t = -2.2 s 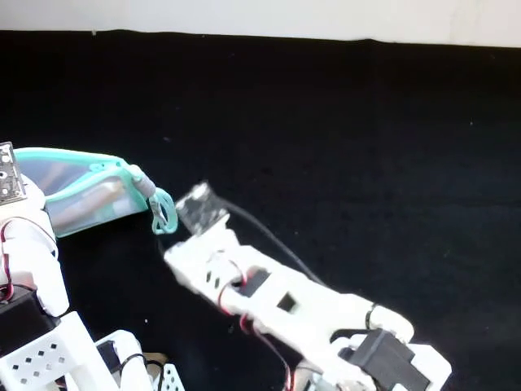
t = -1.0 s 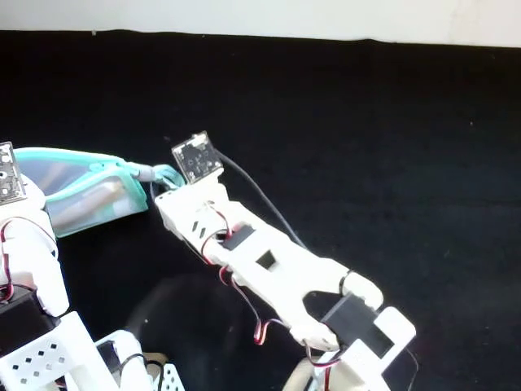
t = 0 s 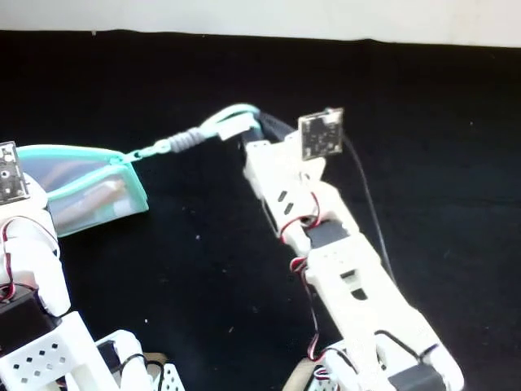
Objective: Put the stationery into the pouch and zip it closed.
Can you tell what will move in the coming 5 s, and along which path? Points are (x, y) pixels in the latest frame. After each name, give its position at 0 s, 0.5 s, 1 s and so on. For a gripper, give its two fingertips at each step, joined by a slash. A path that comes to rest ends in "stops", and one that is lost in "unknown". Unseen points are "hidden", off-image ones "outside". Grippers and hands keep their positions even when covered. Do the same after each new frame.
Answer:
clear pouch with mint zipper trim: (75, 191) (79, 187) (94, 177) (104, 168) (109, 159) (134, 160) (211, 191) (204, 183) (187, 176) (186, 179) (192, 188)
left gripper: (16, 172)/(22, 172) (20, 170)/(26, 170) (30, 164)/(36, 164) (38, 169)/(44, 170) (44, 182)/(50, 182) (62, 192)/(68, 193) (120, 191)/(125, 193) (143, 168)/(148, 170) (148, 150)/(153, 152) (147, 148)/(153, 150) (136, 171)/(142, 173)
right gripper: (247, 118)/(256, 112) (206, 59)/(218, 45) (123, 55)/(132, 35) (101, 43)/(111, 26) (124, 21)/(138, 11) (144, 2)/(162, 0) (155, 3)/(174, 0) (168, 15)/(183, 0) (182, 23)/(193, 0) (190, 33)/(199, 9) (190, 43)/(201, 20)

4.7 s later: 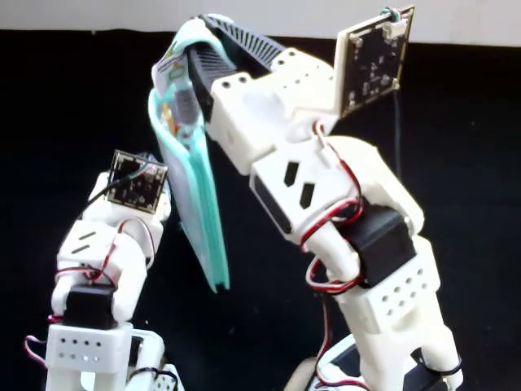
clear pouch with mint zipper trim: (190, 183) (194, 191) (194, 191) (194, 191) (205, 187) (183, 184) (161, 185) (152, 198) (157, 211) (160, 214) (159, 217)
left gripper: (145, 152)/(151, 154) (129, 184)/(136, 186) (121, 209)/(194, 234) (169, 157)/(235, 173) (192, 159)/(247, 178) (164, 158)/(218, 166) (131, 160)/(178, 160) (113, 163)/(149, 164) (121, 168)/(154, 174) (131, 183)/(160, 188) (133, 189)/(148, 193)
right gripper: (191, 38)/(201, 15) (190, 46)/(201, 24) (190, 46)/(201, 24) (190, 46)/(201, 24) (190, 46)/(201, 24) (192, 47)/(202, 25) (197, 58)/(208, 37) (210, 84)/(221, 67) (219, 103)/(230, 89) stops

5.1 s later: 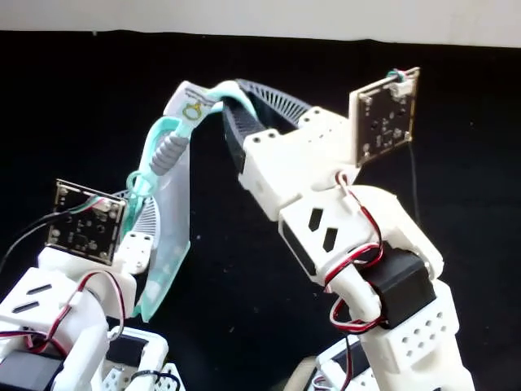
clear pouch with mint zipper trim: (160, 217) (162, 217) (164, 219) (165, 223) (164, 221) (198, 184) (332, 95) (353, 65) (318, 80) (285, 125) (277, 158)
left gripper: (135, 191)/(151, 195) (141, 189)/(156, 193) (147, 186)/(160, 191) (151, 179)/(164, 184) (152, 174)/(164, 179) (145, 184)/(155, 187) (136, 204)/(142, 206) (135, 194)/(142, 196) (121, 176)/(127, 178) (98, 160)/(105, 161) (94, 159)/(101, 160)
right gripper: (225, 95)/(237, 79) (248, 54)/(262, 35) (267, 17)/(283, 0) (262, 0)/(277, 0) (240, 0)/(253, 0) (295, 0)/(306, 0) (466, 15)/(475, 11) (429, 10)/(438, 7) (309, 35)/(317, 33) (178, 93)/(187, 88) (205, 125)/(217, 120)

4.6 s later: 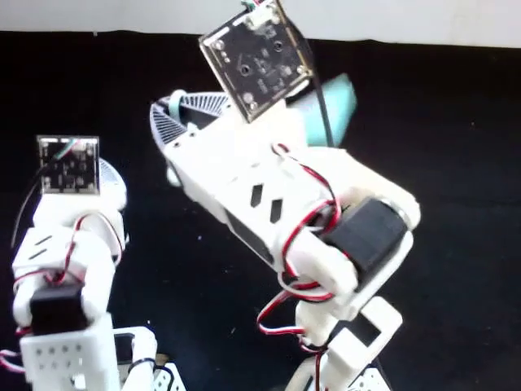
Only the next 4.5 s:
clear pouch with mint zipper trim: (278, 134) (277, 164) (275, 194) (274, 212) stops
left gripper: (94, 156)/(100, 157) (94, 160)/(101, 161) (95, 164)/(101, 164) (96, 185)/(102, 185) (97, 231)/(103, 231) (100, 265)/(106, 265) (104, 283)/(110, 283) stops
right gripper: (152, 105)/(160, 99) (218, 130)/(231, 125) (284, 156)/(301, 151) (324, 191)/(341, 187) (323, 231)/(335, 230) (325, 245)/(331, 244) (328, 277)/(335, 276) stops

